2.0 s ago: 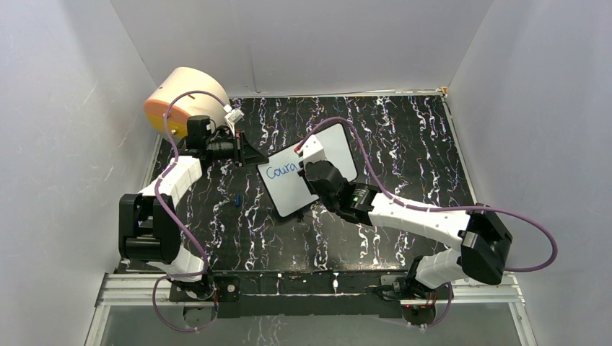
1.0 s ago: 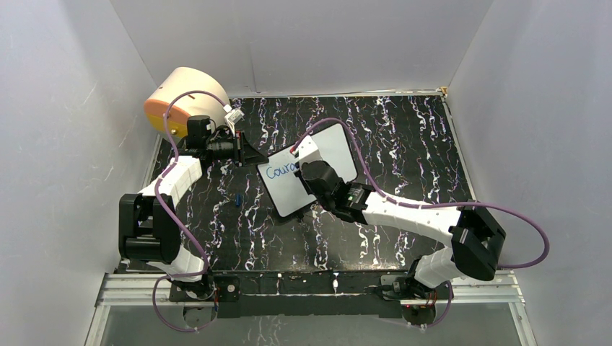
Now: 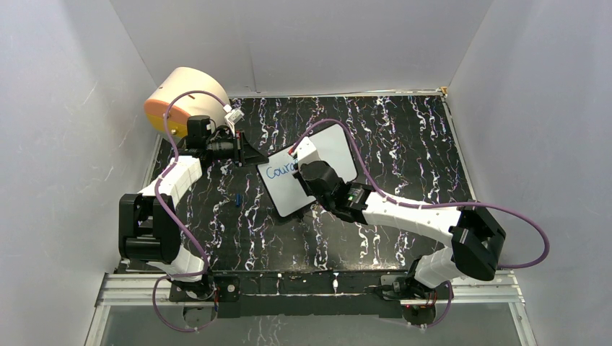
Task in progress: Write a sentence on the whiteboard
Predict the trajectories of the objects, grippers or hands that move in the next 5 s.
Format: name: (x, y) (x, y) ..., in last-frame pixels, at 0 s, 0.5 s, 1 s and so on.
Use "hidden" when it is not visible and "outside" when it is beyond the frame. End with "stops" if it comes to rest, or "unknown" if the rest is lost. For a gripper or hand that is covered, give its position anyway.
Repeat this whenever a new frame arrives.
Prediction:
blue marker: (297, 168) (297, 169) (298, 169) (299, 169) (300, 171) (300, 173) (300, 171) (309, 164) stops

